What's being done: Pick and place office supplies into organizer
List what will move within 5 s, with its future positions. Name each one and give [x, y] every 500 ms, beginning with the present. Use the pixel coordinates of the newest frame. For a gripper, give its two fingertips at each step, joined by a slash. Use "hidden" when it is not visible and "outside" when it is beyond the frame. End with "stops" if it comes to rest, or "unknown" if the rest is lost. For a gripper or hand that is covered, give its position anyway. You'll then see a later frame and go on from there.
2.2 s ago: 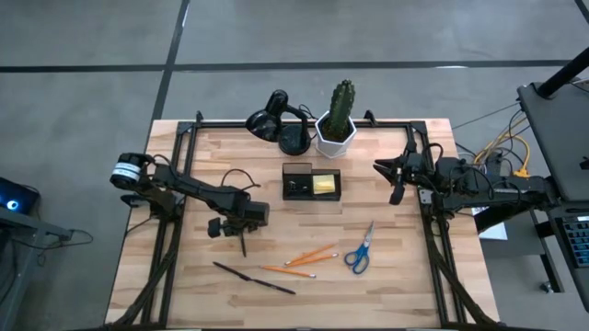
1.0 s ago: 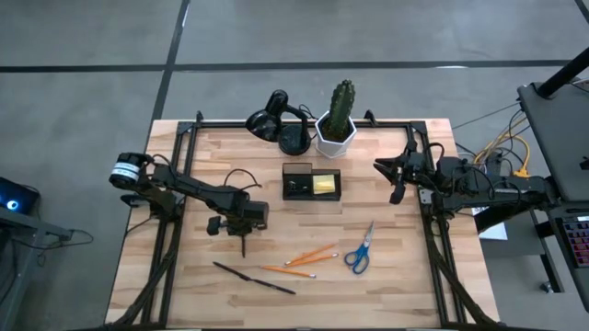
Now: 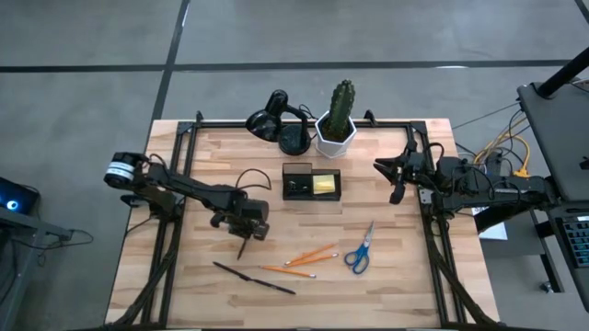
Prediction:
black pen: [246, 238] [270, 231] [295, 212] [305, 191] [301, 177] [294, 167] [292, 165] [291, 164] [291, 163] [294, 166] [297, 169]
robot's left gripper: [248, 238]/[248, 239] [271, 231]/[271, 231] [296, 212]/[296, 212] [305, 193]/[305, 194] [302, 169]/[302, 169] [294, 157]/[295, 157] [288, 156]/[289, 156] [290, 159]/[290, 160] stops

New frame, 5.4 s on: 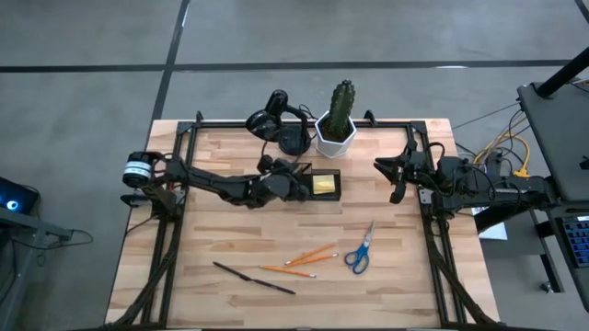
robot's left gripper: [300, 165]/[302, 167] [314, 176]/[316, 178] [308, 174]/[309, 177] [279, 170]/[279, 170] [264, 169]/[264, 169] [264, 169]/[264, 170] [266, 173]/[266, 174] stops
robot's right gripper: [373, 163]/[374, 161] [373, 163]/[374, 160] [373, 163]/[374, 160] [372, 166]/[372, 163] [359, 195]/[360, 184] [360, 233]/[355, 224] [368, 261]/[360, 253] [360, 268]/[353, 261] stops

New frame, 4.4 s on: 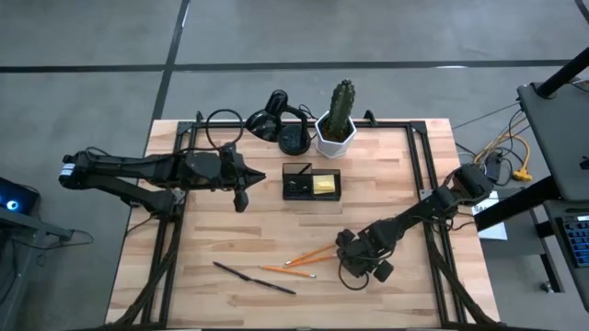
blue scissors: hidden hidden hidden hidden [336, 224] [317, 197] [305, 170] [302, 153] [299, 153] stops
robot's right gripper: [360, 267]/[354, 262] [357, 265]/[355, 262] [358, 264]/[356, 261] [352, 260]/[350, 257] [330, 235]/[330, 231] [313, 206]/[313, 203] [302, 168]/[304, 164] [302, 145]/[304, 142] [294, 146]/[296, 143] [291, 149]/[292, 147] [293, 151]/[295, 148]

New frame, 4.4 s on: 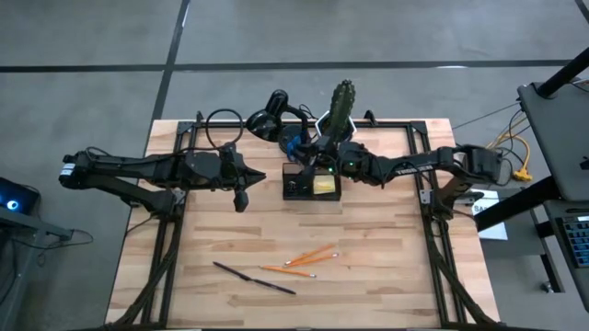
blue scissors: [296, 153] [297, 155] [298, 156] [299, 156] [299, 156] [299, 159] [298, 162] [297, 165] [297, 165] [292, 169] [284, 175]
robot's right gripper: [291, 149]/[293, 146] [292, 149]/[294, 147] [297, 153]/[298, 151] [296, 153]/[298, 151] [297, 151]/[299, 149] [298, 153]/[300, 151] [298, 153]/[299, 151] [294, 158]/[295, 156] stops

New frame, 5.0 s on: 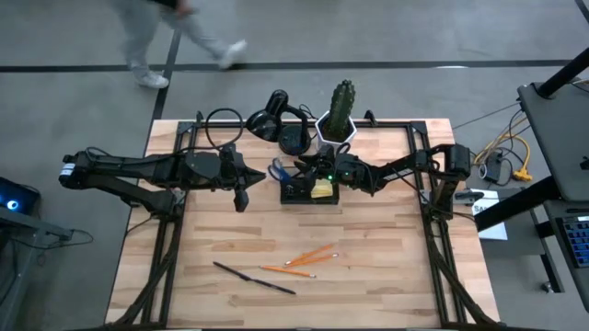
robot's right gripper: [294, 161]/[297, 157] [293, 161]/[295, 157] [307, 178]/[307, 173] [330, 211]/[329, 205] [319, 229]/[317, 219] [308, 247]/[305, 239] [312, 256]/[309, 249] [314, 255]/[311, 250] [319, 254]/[317, 250] [318, 253]/[317, 252] [316, 249]/[316, 249]

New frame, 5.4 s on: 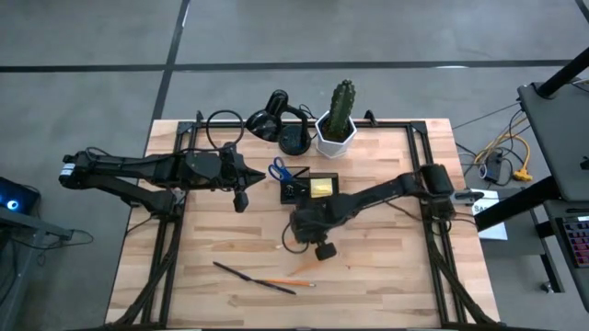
orange pencil: [303, 238] [300, 211] [298, 183] [296, 163] [294, 160] [294, 155] [293, 160] [292, 165] [292, 168] stops
robot's right gripper: [308, 239]/[308, 238] [298, 211]/[298, 211] [298, 187]/[298, 187] [298, 168]/[298, 167] [295, 165]/[295, 164] [296, 160]/[296, 160] [295, 164]/[295, 164] [295, 170]/[295, 170] stops

